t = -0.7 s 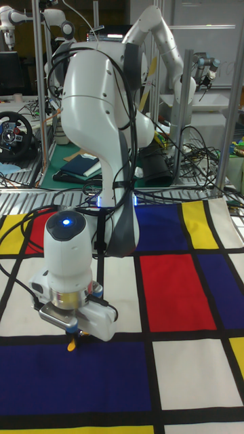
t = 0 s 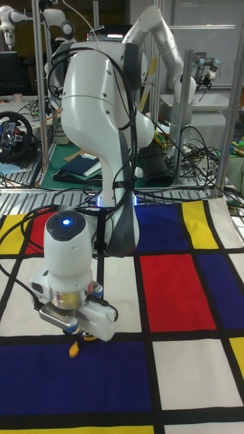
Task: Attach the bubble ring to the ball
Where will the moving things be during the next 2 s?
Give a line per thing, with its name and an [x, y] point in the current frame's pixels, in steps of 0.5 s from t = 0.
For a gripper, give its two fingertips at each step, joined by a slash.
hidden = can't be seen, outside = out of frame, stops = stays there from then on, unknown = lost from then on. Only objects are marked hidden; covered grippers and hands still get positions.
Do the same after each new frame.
robot gripper: [69, 343]/[79, 348] [61, 339]/[89, 353] [59, 337]/[90, 352] [58, 335]/[92, 351] [62, 322]/[98, 333]

